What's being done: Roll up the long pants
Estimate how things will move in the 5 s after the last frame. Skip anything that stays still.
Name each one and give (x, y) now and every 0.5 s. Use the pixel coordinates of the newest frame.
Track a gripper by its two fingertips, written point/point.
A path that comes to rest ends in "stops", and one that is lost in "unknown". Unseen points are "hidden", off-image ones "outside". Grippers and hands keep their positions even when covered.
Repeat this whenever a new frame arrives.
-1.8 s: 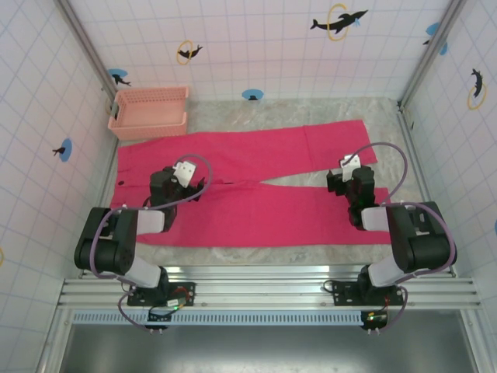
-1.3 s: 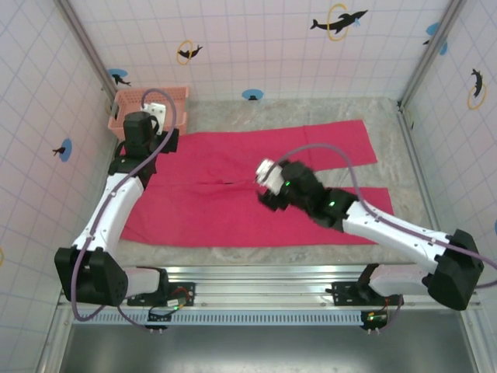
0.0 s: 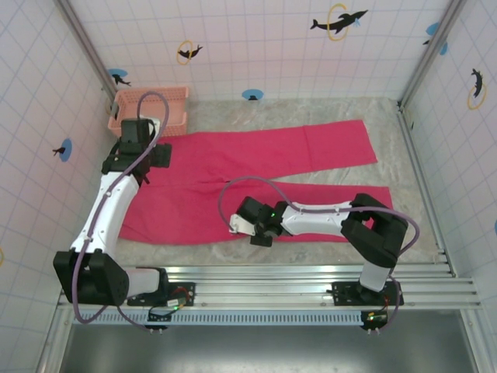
pink long pants: (245, 186) (247, 181) (249, 178) (249, 176) (250, 175) (251, 170) (250, 165) (247, 160) (245, 159) stops
robot's left gripper: (133, 145)/(163, 150) (149, 162)/(174, 168) (177, 187)/(198, 199) (199, 201)/(217, 215) (203, 207)/(204, 207) (189, 174)/(189, 174) (187, 143)/(188, 143) stops
robot's right gripper: (256, 232)/(256, 231) (252, 200)/(252, 200) (251, 179)/(252, 179) (250, 175)/(250, 175) (256, 167)/(256, 167) (255, 160)/(255, 160) (251, 142)/(252, 141) (264, 150)/(276, 140) (302, 178)/(314, 167) (319, 203)/(331, 196) (322, 208)/(324, 207)

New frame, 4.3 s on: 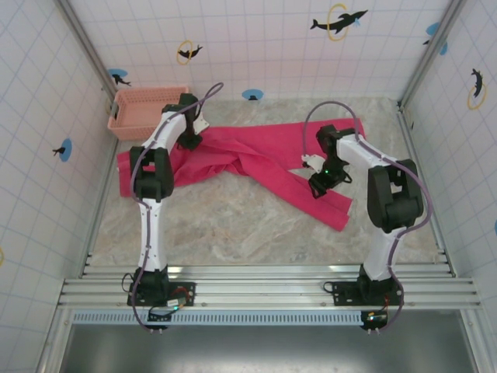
pink long pants: (245, 159) (245, 157) (245, 156) (244, 155) (243, 152) (241, 150) (240, 148) (240, 148) (237, 152) (235, 155) (233, 155)
robot's left gripper: (188, 146)/(188, 146) (188, 146)/(188, 147) (186, 146)/(188, 147) (178, 143)/(186, 149) (159, 136)/(173, 144) (129, 136)/(147, 144) (123, 162)/(145, 165) (134, 172)/(135, 172) (123, 159)/(124, 159) (102, 151)/(104, 151) (105, 147)/(106, 147)
robot's right gripper: (315, 196)/(327, 188) (321, 209)/(328, 205) (327, 195)/(327, 195) (343, 144)/(343, 144) (346, 105)/(346, 105) (337, 92)/(337, 92) (337, 76)/(337, 76) (334, 84)/(334, 84) (351, 91)/(351, 91) (372, 122)/(372, 122) (356, 129)/(356, 129)

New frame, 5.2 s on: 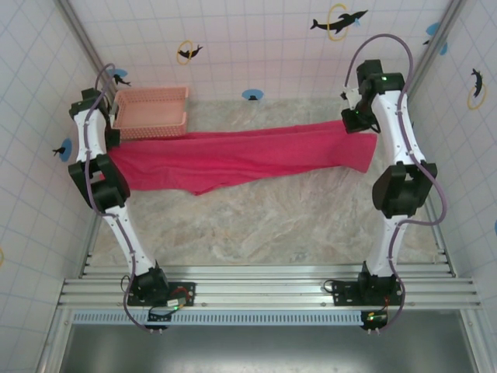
pink long pants: (231, 157) (231, 157) (231, 155) (229, 156) (228, 157) (228, 157) (229, 157) (264, 164) (286, 170) (280, 174) (264, 178)
robot's left gripper: (105, 151)/(106, 151) (113, 152)/(114, 152) (119, 144)/(120, 144) (103, 136)/(128, 142) (152, 142)/(176, 148) (165, 158)/(188, 162) (173, 154)/(196, 160) (195, 163)/(216, 167) (242, 174)/(263, 176) (190, 154)/(210, 146) (172, 197)/(190, 183)
robot's right gripper: (353, 130)/(353, 130) (346, 124)/(346, 124) (340, 113)/(340, 113) (345, 103)/(364, 102) (375, 148)/(393, 156) (355, 151)/(369, 161) (360, 156)/(361, 156) (415, 137)/(417, 138) (384, 114)/(386, 114) (291, 124)/(293, 123) (225, 163)/(226, 162)

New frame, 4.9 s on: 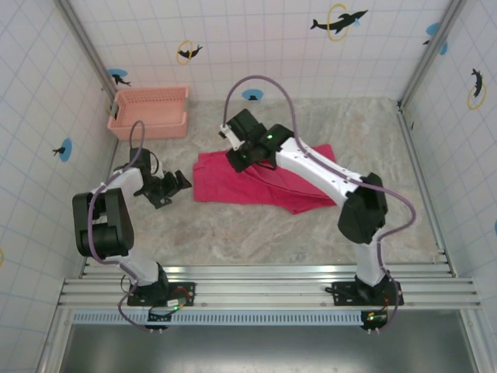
pink long pants: (266, 178) (259, 178) (252, 177) (252, 177) (252, 177) (252, 177) (249, 177) stops
robot's left gripper: (172, 200)/(190, 185) (173, 193)/(190, 178) (168, 190)/(189, 179) (221, 149)/(242, 166) (222, 164)/(241, 180) (224, 162)/(229, 168) (168, 138)/(183, 148) (183, 159)/(195, 164) (190, 168)/(198, 171) (194, 170)/(195, 170) (193, 161)/(193, 161)
robot's right gripper: (234, 159)/(236, 158) (195, 176)/(205, 169) (209, 173)/(221, 164) (271, 163)/(286, 159) (285, 169)/(300, 166) (276, 189)/(289, 186) stops

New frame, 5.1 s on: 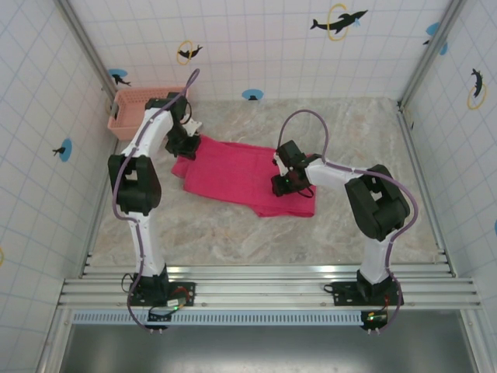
pink long pants: (247, 176) (247, 177) (247, 178) (247, 178) (246, 177) (238, 170) (233, 170) (231, 169) (234, 172) (251, 183) (267, 185)
robot's left gripper: (193, 159)/(193, 159) (194, 169)/(196, 169) (194, 173)/(198, 174) (199, 173)/(205, 174) (200, 168)/(200, 168) (193, 139)/(194, 139) (182, 147)/(183, 147) (171, 142)/(190, 145) (181, 156)/(204, 158) (222, 159)/(244, 160) (260, 150)/(281, 149)
robot's right gripper: (274, 191)/(287, 187) (273, 191)/(287, 187) (273, 191)/(287, 187) (273, 191)/(286, 187) (273, 191)/(286, 188) (270, 191)/(284, 187) (276, 198)/(293, 194) (285, 197)/(305, 195) (280, 186)/(284, 186) (290, 205)/(291, 205) (282, 234)/(292, 234)

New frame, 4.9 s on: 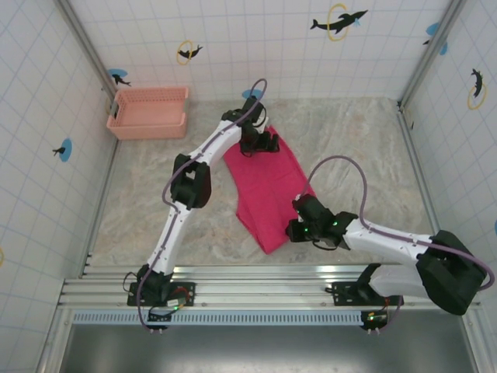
pink long pants: (269, 186) (261, 180) (259, 178) (259, 178) (259, 179) (256, 177) (254, 170) (254, 166) stops
robot's left gripper: (256, 152)/(277, 152) (263, 144)/(282, 140) (234, 128)/(254, 123) (194, 158)/(217, 159) (193, 167)/(216, 170) (199, 171)/(222, 175) (207, 175)/(227, 181) (227, 194)/(227, 194) (229, 201)/(229, 201) (239, 176)/(239, 176) (231, 185)/(231, 185)
robot's right gripper: (286, 231)/(293, 230) (244, 228)/(258, 226) (256, 230)/(271, 213) (283, 244)/(286, 223) (281, 232)/(281, 228) (268, 227)/(268, 226) (265, 213)/(265, 212) (262, 205)/(262, 205) (260, 202)/(260, 202) (259, 204)/(260, 204) (267, 201)/(273, 198)

